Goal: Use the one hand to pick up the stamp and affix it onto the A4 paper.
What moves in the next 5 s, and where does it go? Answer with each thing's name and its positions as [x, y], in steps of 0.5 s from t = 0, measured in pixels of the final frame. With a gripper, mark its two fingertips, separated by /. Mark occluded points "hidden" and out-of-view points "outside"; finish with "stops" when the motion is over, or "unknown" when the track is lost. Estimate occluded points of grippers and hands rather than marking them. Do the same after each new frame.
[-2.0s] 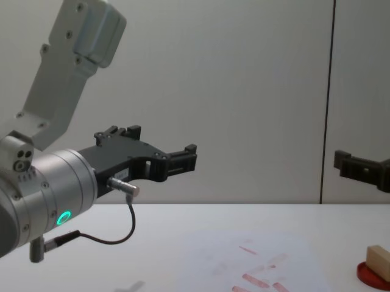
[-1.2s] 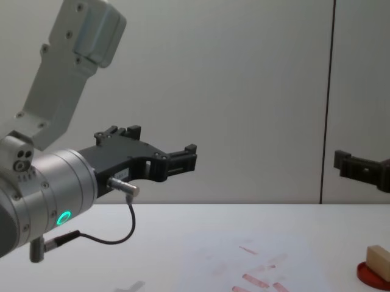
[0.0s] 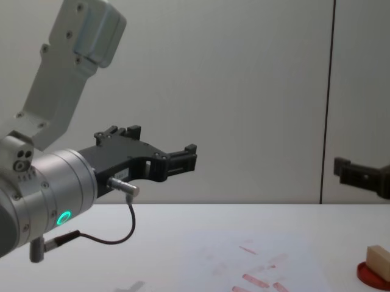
robot's right gripper: [335, 166]/[389, 156] [357, 207]/outside [370, 207]/outside [377, 213]/outside [376, 222]/outside [373, 235]/outside [366, 242]/outside [357, 253]/outside [352, 258]/outside [350, 259]/outside [359, 259]/[388, 255]

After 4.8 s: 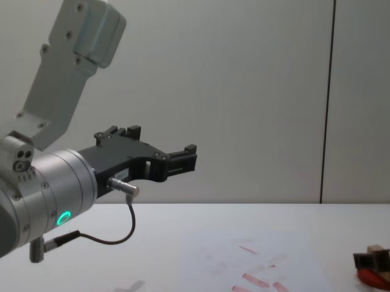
wooden stamp: [382, 263] [382, 263] [383, 264] [386, 263] [388, 261] [388, 263] [386, 255] [382, 232] [348, 223] [314, 215] [288, 212]
robot's right gripper: [355, 259]/outside [366, 258]/[382, 256] [368, 257]/[380, 256] [375, 259]/[386, 258] [380, 257]/outside [382, 261]/outside [381, 260]/outside [367, 225]/[378, 224] [335, 199]/[345, 197] [296, 200]/[305, 197] [273, 213]/[281, 209]

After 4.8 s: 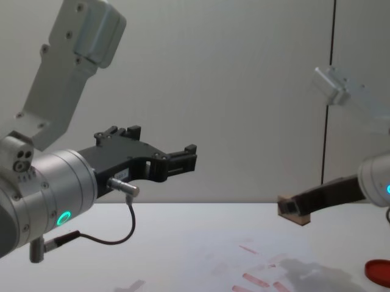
wooden stamp: [294, 210] [279, 216] [265, 222] [254, 227] [251, 234] [246, 243] [242, 241] [245, 241] [247, 246] [248, 252] [251, 255]
robot's right gripper: [280, 208]/[288, 204] [265, 218]/[273, 214] [251, 222]/[259, 219] [240, 225]/[248, 222] [238, 232]/[247, 229] [233, 243]/[241, 240] [229, 239]/[238, 236] [232, 240]/[240, 237] [234, 245]/[242, 242] [236, 253]/[244, 249] [238, 257]/[246, 253]

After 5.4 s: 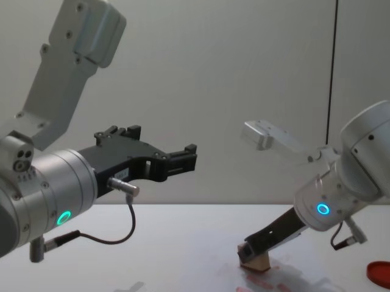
wooden stamp: [253, 257] [256, 261] [257, 261] [257, 259] [258, 244] [260, 186] [286, 176] [338, 192] [373, 207] [386, 228] [389, 239]
robot's right gripper: [242, 260]/[250, 256] [245, 265]/[253, 261] [246, 271]/[254, 267] [248, 275]/[256, 272] [243, 242]/[252, 239] [247, 180]/[255, 179] [273, 176]/[282, 175] [328, 192]/[337, 192] [365, 205]/[374, 204] [382, 230]/outside [387, 242]/outside

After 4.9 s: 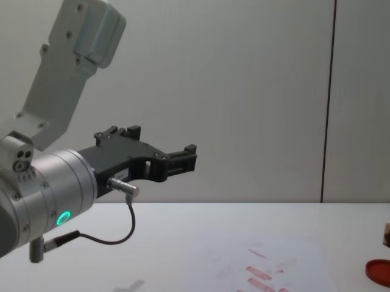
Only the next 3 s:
wooden stamp: [389, 237] [388, 246] [388, 257] stops
robot's right gripper: [388, 240]/outside [384, 250]/outside [379, 255]/outside [368, 258]/outside [360, 248]/outside [348, 212]/[388, 204] [340, 181]/[381, 173]

